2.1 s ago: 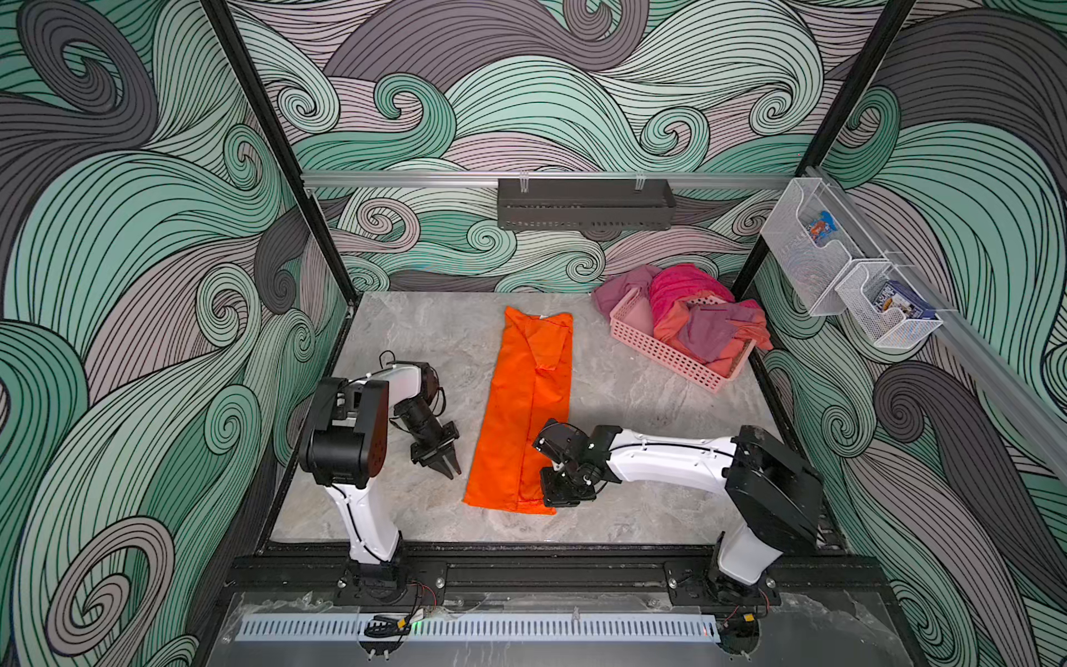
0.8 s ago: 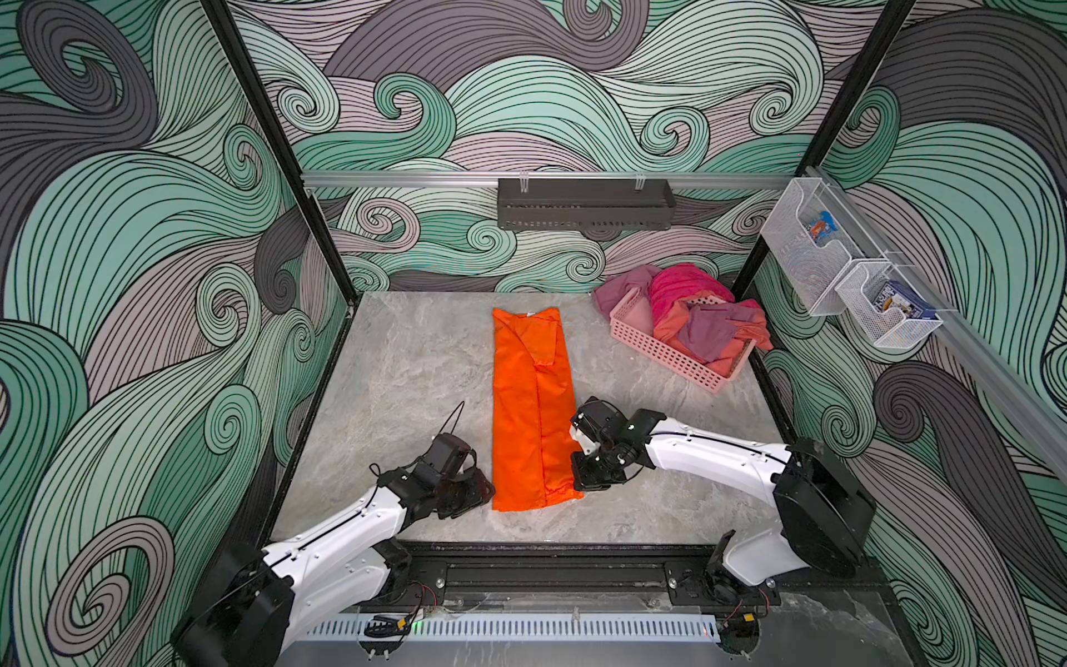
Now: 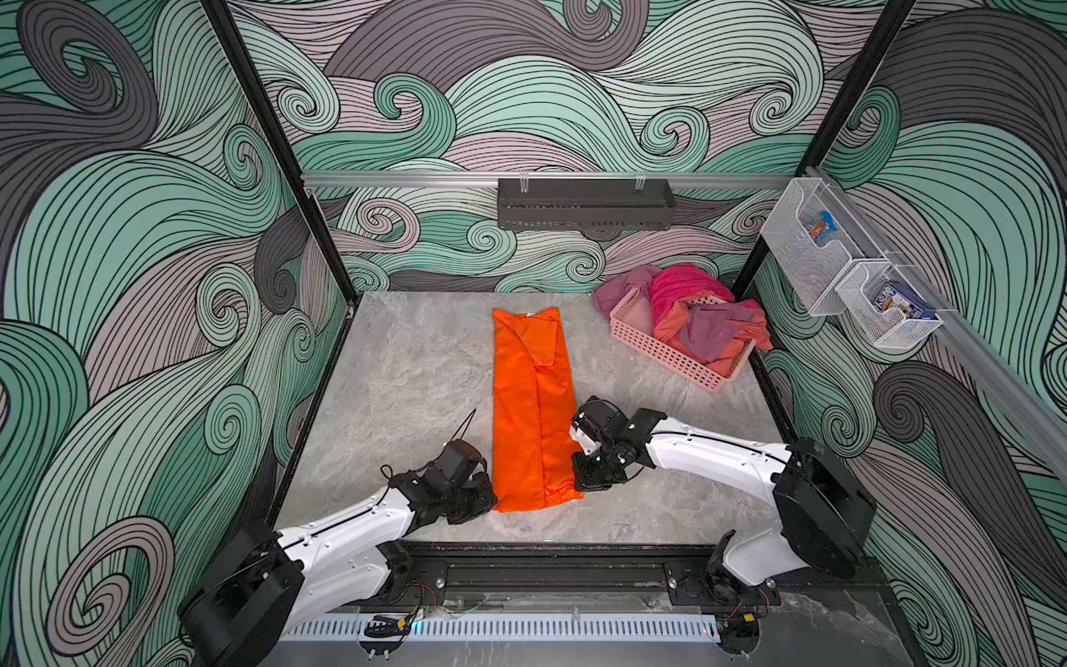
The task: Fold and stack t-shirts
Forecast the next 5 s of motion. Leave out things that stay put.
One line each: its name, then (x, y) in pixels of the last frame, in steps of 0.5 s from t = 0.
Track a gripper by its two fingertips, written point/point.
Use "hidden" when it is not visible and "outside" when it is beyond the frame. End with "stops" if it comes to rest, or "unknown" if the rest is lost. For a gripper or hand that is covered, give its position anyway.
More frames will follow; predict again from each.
orange t-shirt: (533, 410) (537, 412) (538, 399) (538, 387) stops
robot's left gripper: (493, 502)/(495, 500) (499, 497)/(500, 497) (495, 486)/(496, 486) (497, 419)/(497, 418) (502, 380)/(503, 379) (485, 372)/(510, 353) (482, 371)/(508, 350) (501, 375)/(507, 370) (510, 364)/(511, 363) (499, 396)/(500, 396) (489, 432)/(506, 421)
robot's right gripper: (576, 488)/(578, 488) (582, 490)/(584, 490) (592, 489)/(594, 489) (585, 428)/(586, 428) (573, 389)/(574, 389) (562, 373)/(583, 381) (569, 390)/(574, 392) (561, 389)/(561, 389) (554, 370)/(555, 370) (560, 374)/(581, 377) (584, 438)/(606, 444)

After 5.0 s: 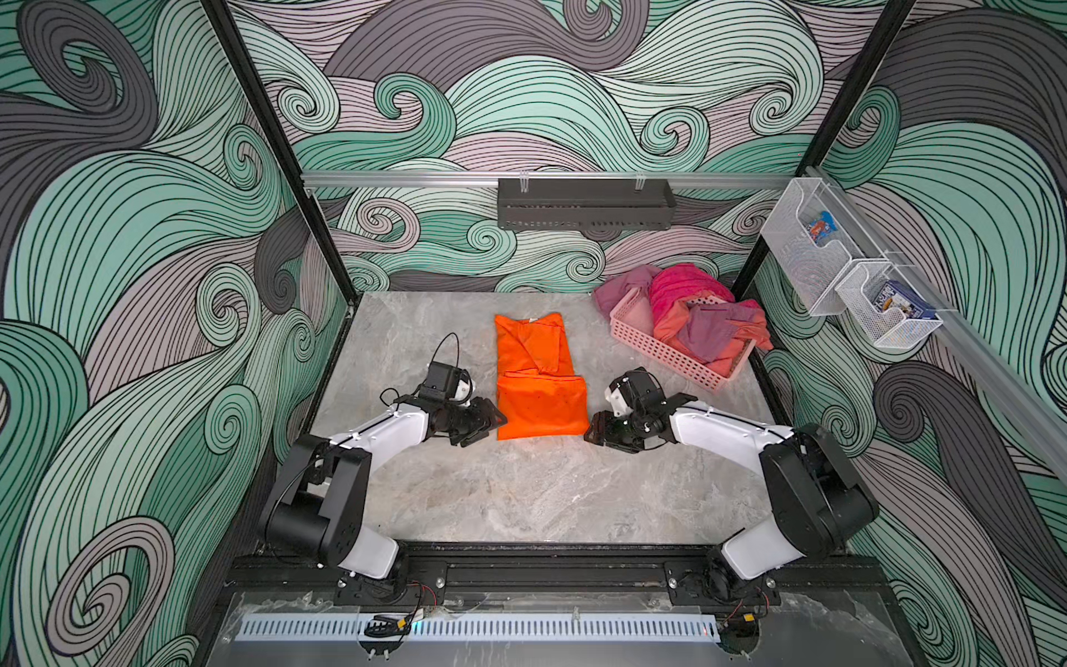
orange t-shirt: (539, 379) (539, 379) (539, 379) (538, 381) (535, 387) (529, 407) (521, 406) (515, 370) (512, 357) (512, 386) (511, 423)
robot's left gripper: (489, 432)/(506, 421) (483, 442)/(499, 431) (489, 436)/(501, 426) (501, 433)/(509, 426) (508, 435)/(509, 435) (497, 451)/(498, 450) (496, 447)/(497, 446) (481, 383)/(482, 382) (483, 368)/(484, 367) (474, 407)/(475, 406) (464, 444)/(465, 443)
robot's right gripper: (584, 438)/(606, 444) (571, 423)/(588, 429) (574, 426)/(582, 429) (578, 430)/(580, 431) (580, 434)/(582, 435) (588, 454)/(590, 454) (565, 420)/(567, 421) (552, 378)/(554, 378) (550, 349)/(551, 350) (567, 403)/(569, 404) (567, 423)/(569, 424)

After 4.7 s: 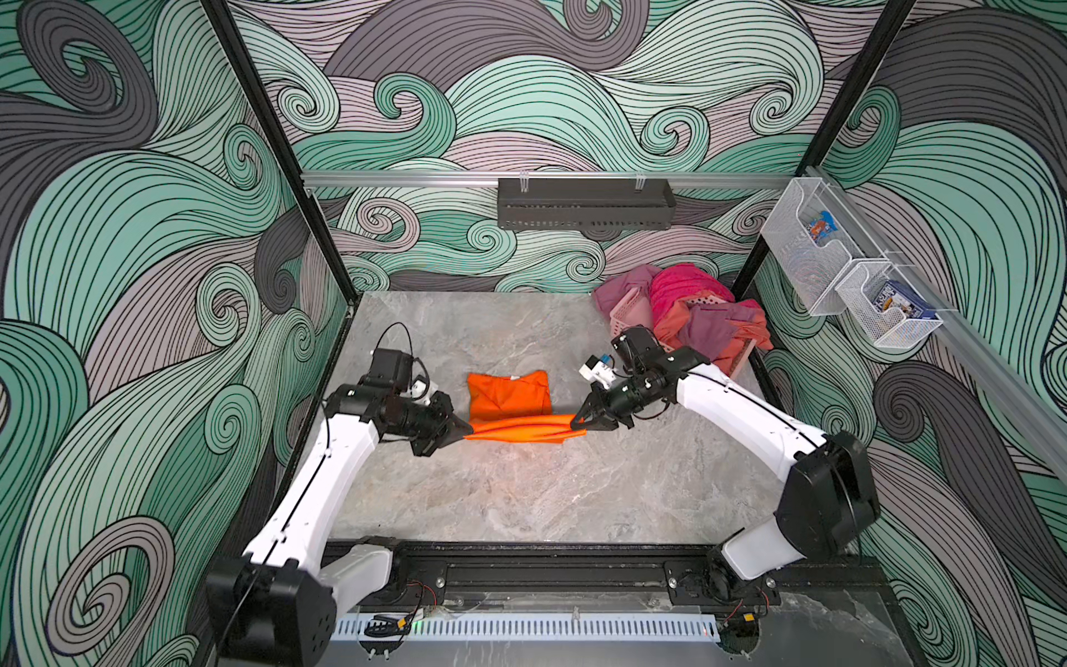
orange t-shirt: (514, 409) (510, 432) (508, 426) (499, 420) (495, 417) (495, 417) (502, 417) (522, 399) (508, 373) (451, 328) (431, 319)
robot's left gripper: (468, 431)/(469, 430) (466, 434)/(467, 433) (471, 403)/(472, 402) (459, 410)/(476, 387) (453, 349)/(477, 324) (453, 449)/(487, 424) (460, 454)/(493, 429) (492, 427)/(510, 412) (492, 386)/(494, 384) (436, 345)/(438, 343) (410, 332)/(411, 330)
robot's right gripper: (573, 427)/(575, 427) (553, 409)/(555, 410) (535, 398)/(536, 399) (525, 387)/(551, 408) (539, 380)/(567, 396) (554, 408)/(583, 420) (561, 423)/(591, 435) (563, 425)/(592, 437) (568, 423)/(598, 435) (586, 441)/(618, 455) (586, 440)/(619, 456)

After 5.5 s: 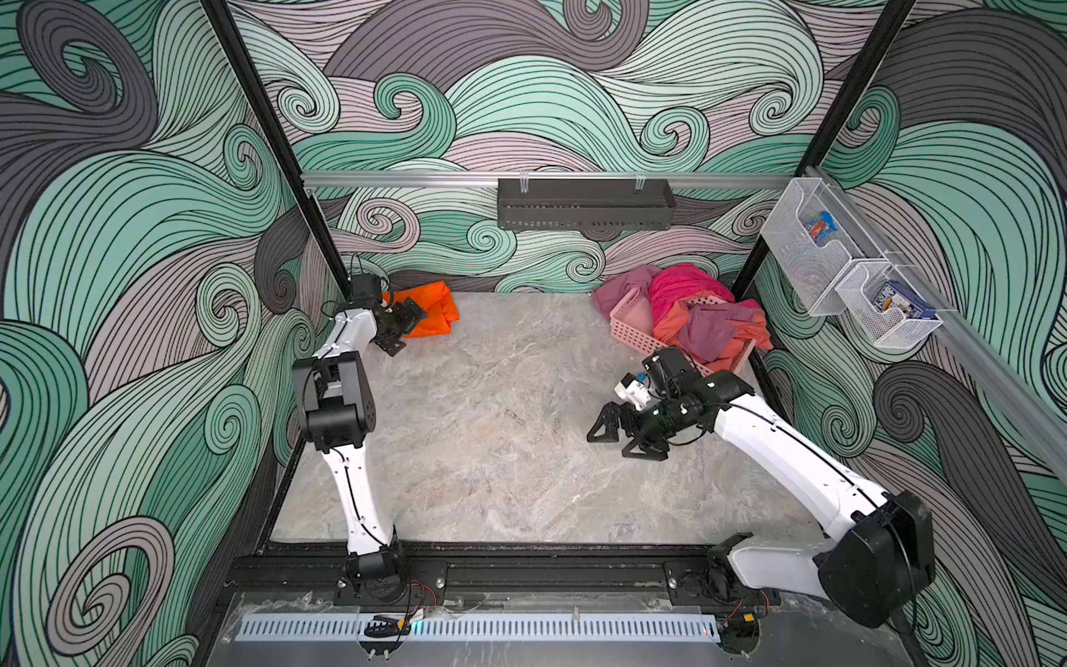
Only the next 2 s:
robot's left gripper: (407, 341)/(428, 314) (426, 395)/(460, 376) (400, 391)/(440, 383) (405, 387)/(443, 386) (406, 380)/(444, 380)
robot's right gripper: (588, 439)/(622, 454) (618, 392)/(659, 395) (660, 399)/(701, 399) (654, 380)/(694, 376) (653, 379)/(692, 377)

